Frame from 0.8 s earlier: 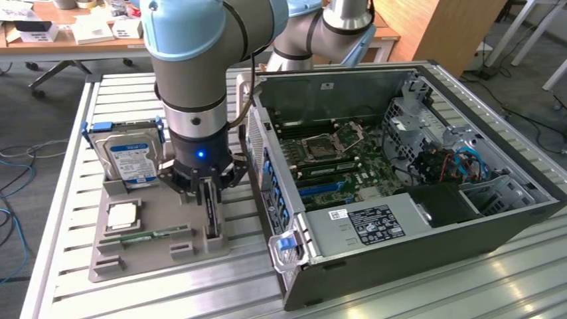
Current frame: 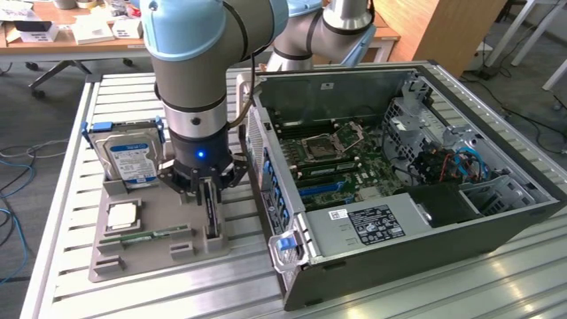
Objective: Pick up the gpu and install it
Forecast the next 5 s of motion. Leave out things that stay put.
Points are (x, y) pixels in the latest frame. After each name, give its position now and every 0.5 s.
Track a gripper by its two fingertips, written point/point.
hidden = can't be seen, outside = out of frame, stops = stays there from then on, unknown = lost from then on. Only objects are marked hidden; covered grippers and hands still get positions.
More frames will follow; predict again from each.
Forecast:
slim graphics card: (211, 207) (211, 207) (211, 207) (211, 205) (210, 203) (210, 200) (209, 198) (209, 196) (208, 186) (206, 175) (205, 165)
gripper: (219, 199)/(202, 201) (217, 200)/(204, 201) (216, 200)/(206, 201) (216, 200)/(206, 201) (215, 200)/(206, 201) (215, 200)/(206, 201) (215, 197)/(205, 198) (214, 190)/(204, 192) (213, 182)/(203, 184) (212, 173)/(201, 175) (211, 164)/(200, 165)

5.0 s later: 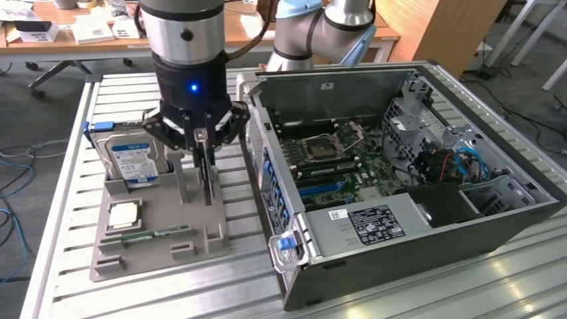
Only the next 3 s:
slim graphics card: (205, 165) (203, 154) (202, 142) (200, 130) (199, 117) (198, 112) (198, 109)
gripper: (211, 164)/(200, 165) (210, 153)/(198, 155) (209, 142)/(196, 144) (207, 130)/(195, 132) (206, 118)/(192, 119) (205, 112)/(192, 113) (205, 112)/(192, 113)

